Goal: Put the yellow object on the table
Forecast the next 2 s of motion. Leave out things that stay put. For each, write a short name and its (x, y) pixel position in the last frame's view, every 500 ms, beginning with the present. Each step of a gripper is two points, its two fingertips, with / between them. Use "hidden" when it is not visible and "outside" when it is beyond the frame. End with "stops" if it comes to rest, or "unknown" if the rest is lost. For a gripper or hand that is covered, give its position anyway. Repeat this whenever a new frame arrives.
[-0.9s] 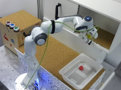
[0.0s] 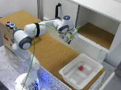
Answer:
yellow block: (72, 38) (68, 44) (65, 49) (65, 52) (66, 55)
gripper: (73, 37)/(72, 36) (68, 43)/(66, 42) (67, 49)/(65, 47) (68, 53)/(66, 51) (70, 51)/(65, 48)

